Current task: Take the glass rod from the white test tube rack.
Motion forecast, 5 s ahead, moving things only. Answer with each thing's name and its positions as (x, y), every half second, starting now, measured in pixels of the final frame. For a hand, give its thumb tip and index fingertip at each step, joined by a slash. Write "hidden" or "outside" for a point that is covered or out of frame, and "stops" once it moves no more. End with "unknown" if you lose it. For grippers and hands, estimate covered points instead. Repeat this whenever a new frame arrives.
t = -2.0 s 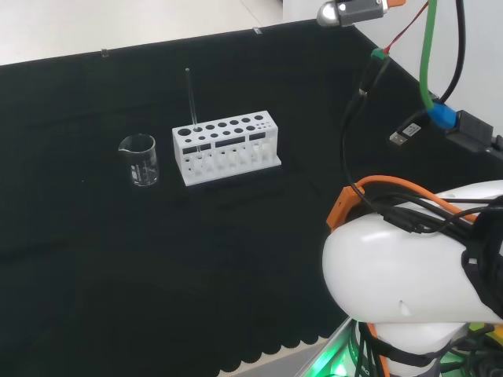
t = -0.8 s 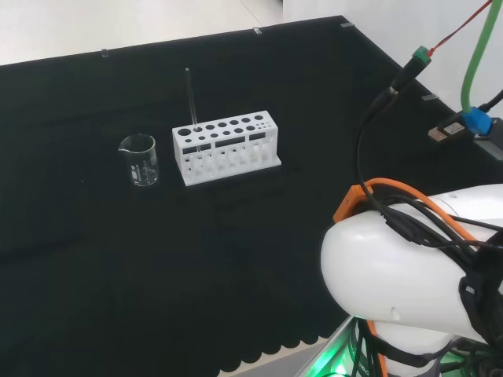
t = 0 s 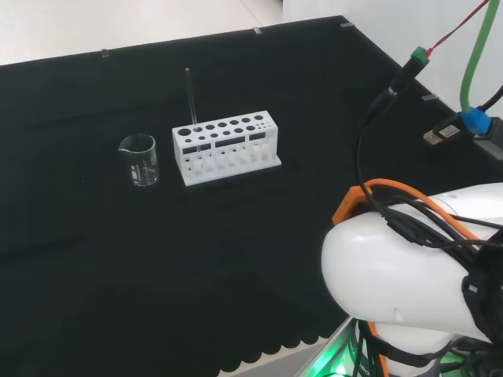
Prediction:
five-fingered robot hand: outside outside outside outside outside (209, 4)/(207, 0) (197, 10)/(193, 0) (180, 21)/(178, 0) (172, 29)/(170, 6) (169, 34)/(165, 12) (172, 46)/(168, 24)

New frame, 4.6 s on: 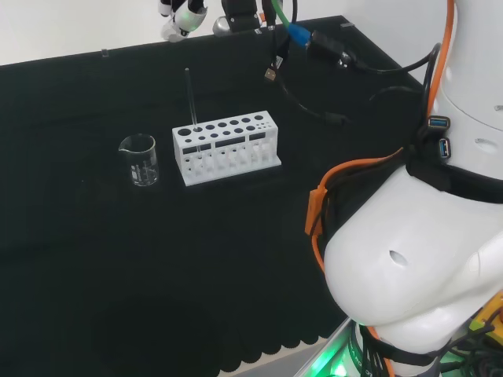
five-fingered robot hand: (168, 35)/(164, 13) (173, 48)/(169, 26) (178, 62)/(173, 40) (183, 67)/(178, 45) (189, 69)/(184, 45) (194, 74)/(189, 51) (193, 76)/(189, 55) (190, 81)/(188, 64) (185, 86)/(183, 68) (187, 86)/(185, 72) (189, 86)/(187, 76)

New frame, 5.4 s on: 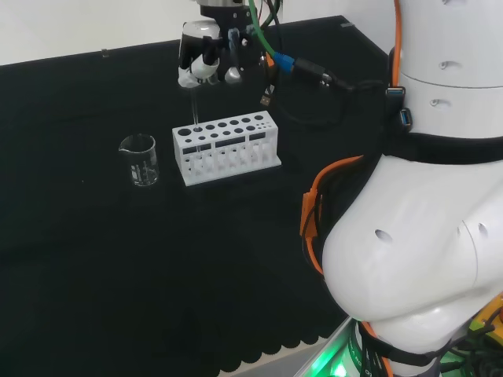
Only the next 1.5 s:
clear glass rod: (196, 114) (193, 97) (195, 88) (196, 79)
five-fingered robot hand: (186, 82)/(185, 75) (184, 66)/(182, 59) (187, 56)/(185, 50) (186, 44)/(184, 38)

